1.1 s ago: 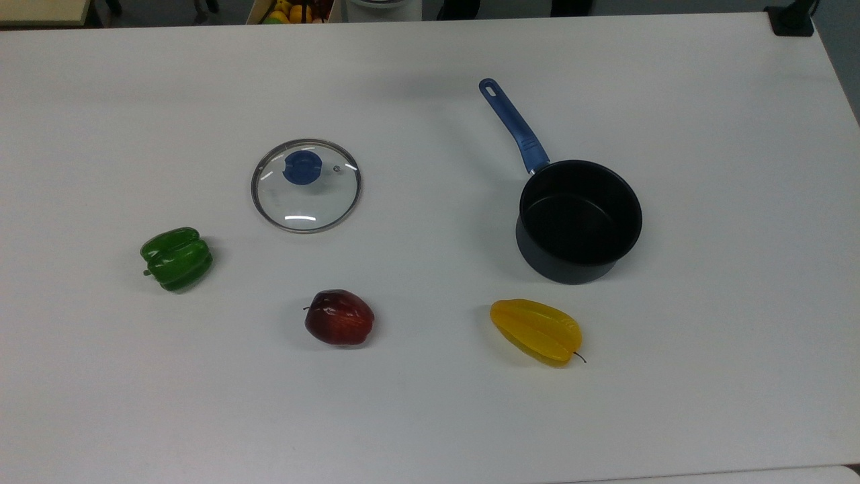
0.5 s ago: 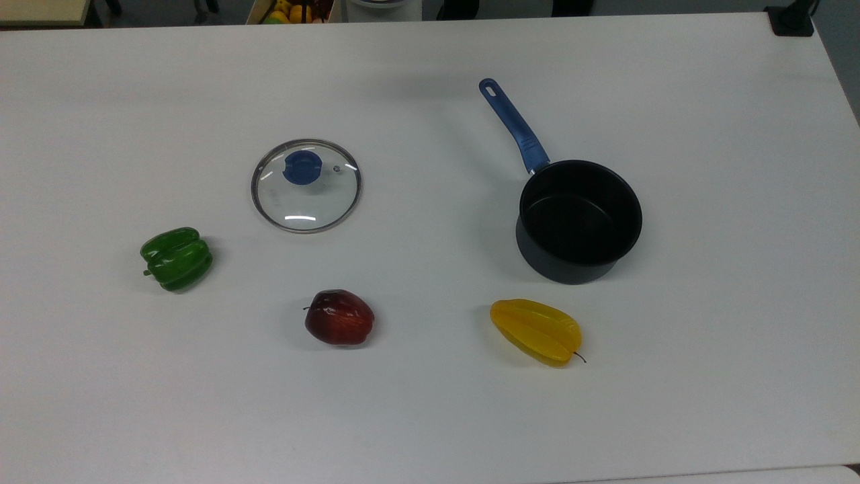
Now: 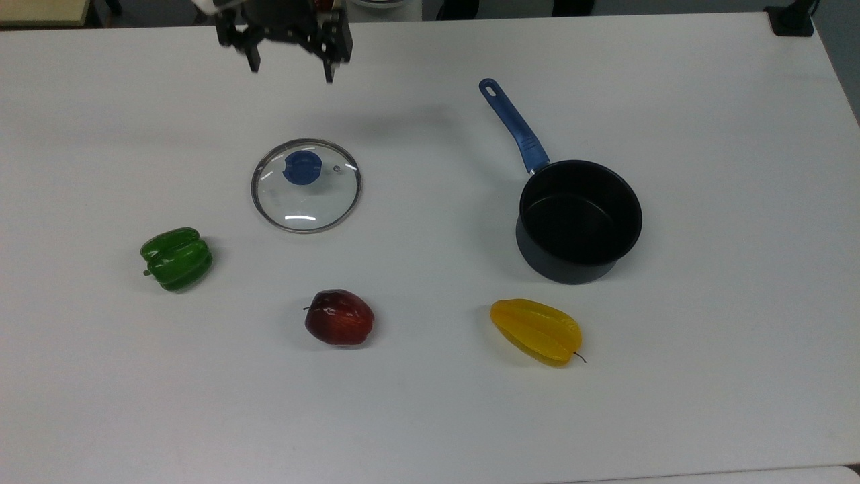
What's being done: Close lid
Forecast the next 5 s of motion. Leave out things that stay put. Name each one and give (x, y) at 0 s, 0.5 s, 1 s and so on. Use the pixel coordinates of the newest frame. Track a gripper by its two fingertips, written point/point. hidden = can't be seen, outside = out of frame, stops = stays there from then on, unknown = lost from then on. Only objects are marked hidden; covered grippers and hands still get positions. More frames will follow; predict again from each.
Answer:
glass lid with blue knob: (306, 186) (306, 186) (306, 186) (302, 184) (295, 167) (372, 154) (503, 157) (568, 188) (579, 204) stops
gripper: (260, 70)/(327, 78) (267, 135)/(326, 143) (267, 162)/(324, 167) (276, 169)/(321, 171) (276, 155)/(313, 158) (328, 134)/(370, 138) (500, 133)/(542, 131) (558, 181)/(598, 175) (567, 191)/(606, 184) stops

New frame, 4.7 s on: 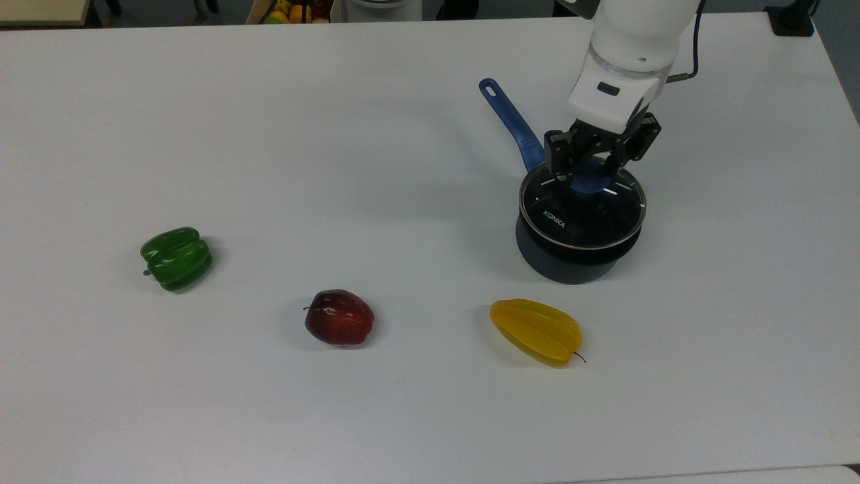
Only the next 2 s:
gripper: (569, 185)/(607, 178) (568, 186)/(607, 179) (564, 190)/(605, 182) (559, 189)/(619, 177) (497, 133)/(563, 126)

